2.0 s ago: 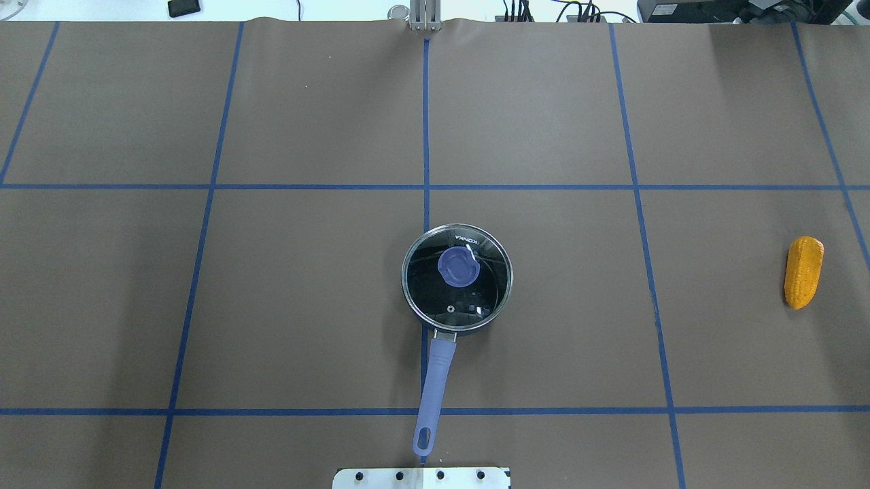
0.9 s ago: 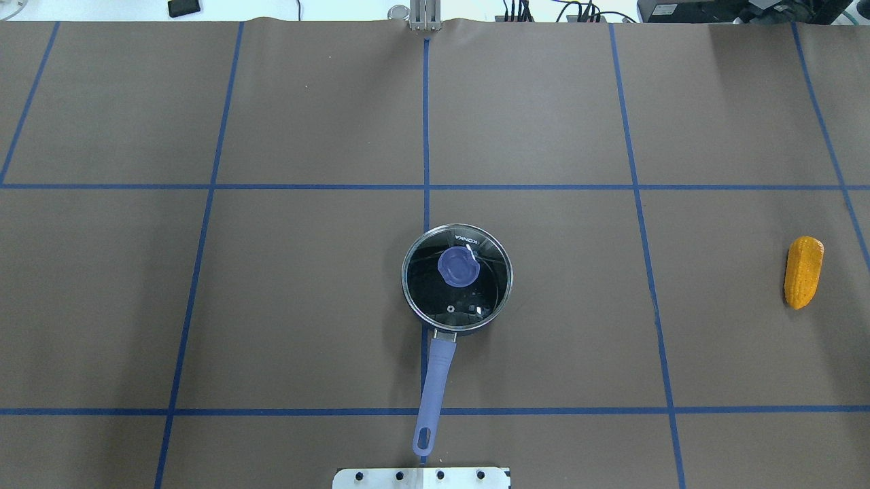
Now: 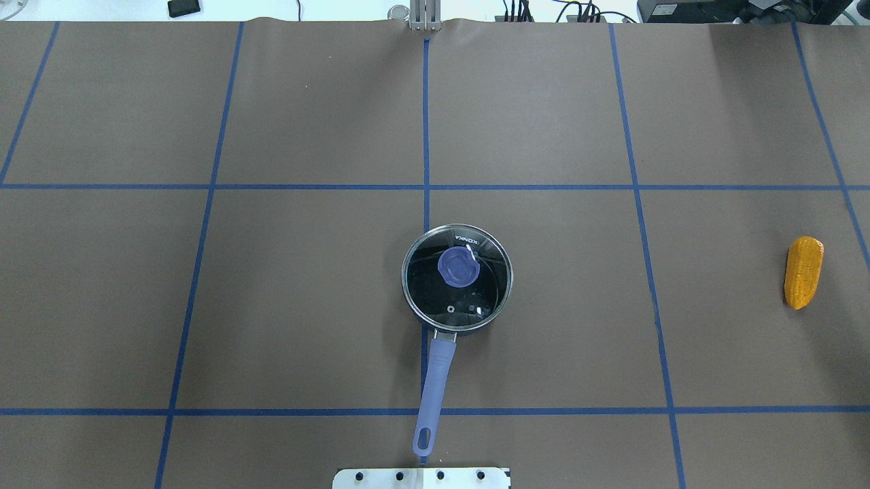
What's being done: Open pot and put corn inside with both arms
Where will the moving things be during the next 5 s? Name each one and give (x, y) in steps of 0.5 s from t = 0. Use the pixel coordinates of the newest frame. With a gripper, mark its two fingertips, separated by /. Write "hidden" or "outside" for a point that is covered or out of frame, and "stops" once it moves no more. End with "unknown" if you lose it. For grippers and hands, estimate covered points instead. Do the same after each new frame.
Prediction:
glass lid with blue knob: (457, 277) (457, 277) (457, 277) (457, 277) (457, 277) (457, 277) (457, 277) (457, 277) (457, 276) (433, 277) (328, 270)
robot's left gripper: outside (107, 157)/(146, 167) (259, 190)/(309, 197) (358, 225)/(418, 229) (421, 228)/(480, 228) (425, 241)/(483, 242) (431, 257)/(488, 260) (432, 262)/(487, 264) (439, 261)/(478, 263) (433, 257)/(474, 260) (300, 245)/(342, 261)

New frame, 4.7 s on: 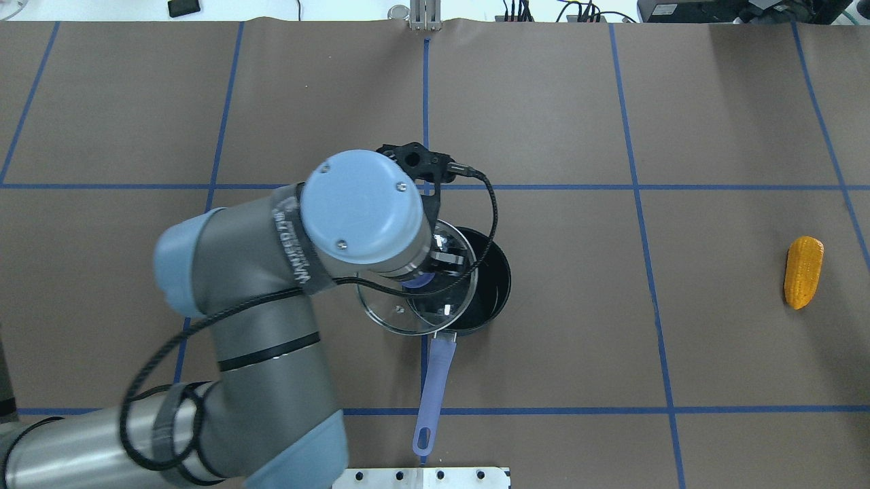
glass lid with blue knob: (417, 277) (261, 266) (114, 256) (38, 262) (38, 264) (38, 266) stops
robot's left gripper: (396, 256)/(438, 264) (224, 239)/(263, 259) (65, 230)/(91, 256) (18, 243)/(37, 269) (16, 250)/(34, 274) (19, 249)/(37, 273) (6, 233)/(34, 266) outside outside outside outside
robot's right gripper: outside outside outside outside outside outside outside outside outside outside (849, 188)/outside

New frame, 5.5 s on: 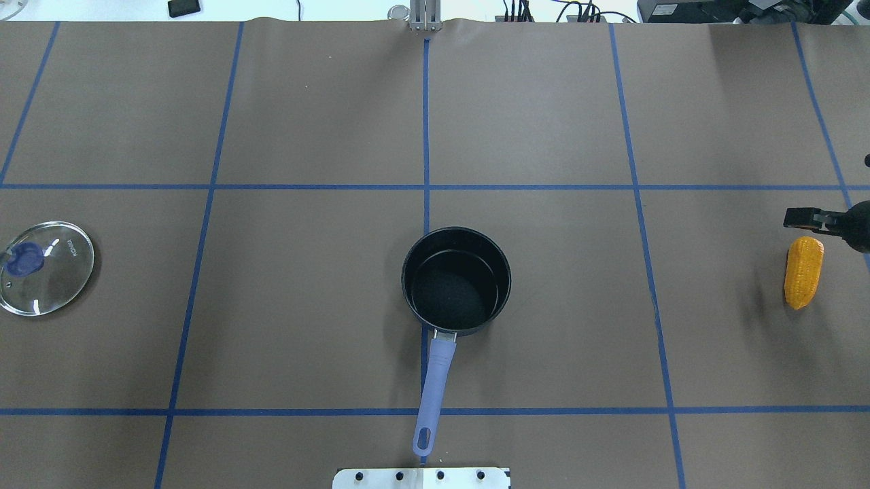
yellow corn cob: (803, 272) (803, 272) (799, 270) (767, 263) (685, 248) (604, 234) (512, 252) (440, 283) stops
robot's right gripper: (789, 221)/(843, 232) (786, 240)/(837, 251) (778, 249)/(823, 260) (764, 244)/(786, 250) (673, 211)/(692, 217) (554, 207)/(571, 215) (466, 239)/(485, 246) (438, 241)/(481, 254) (488, 192)/(537, 204) (602, 140)/(656, 140) (751, 125)/(807, 116)

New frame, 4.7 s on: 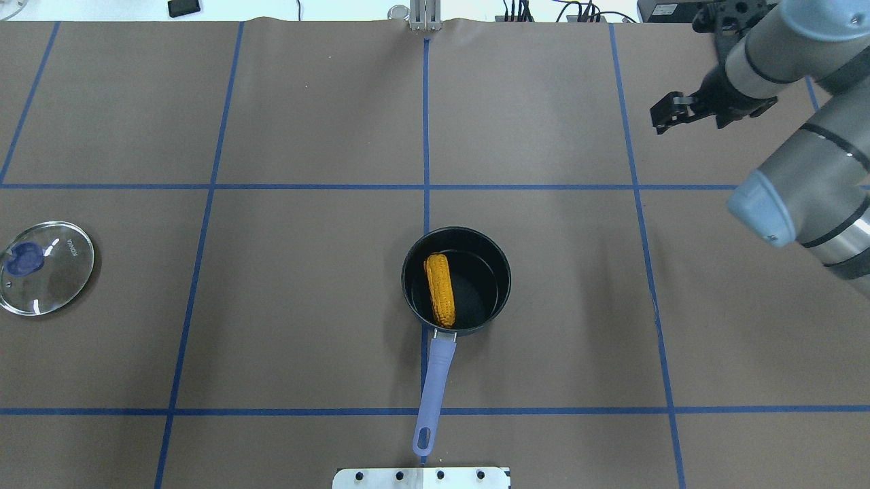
robot's right gripper: (660, 129)/(716, 123) (828, 133)/outside outside outside outside outside outside outside outside outside outside

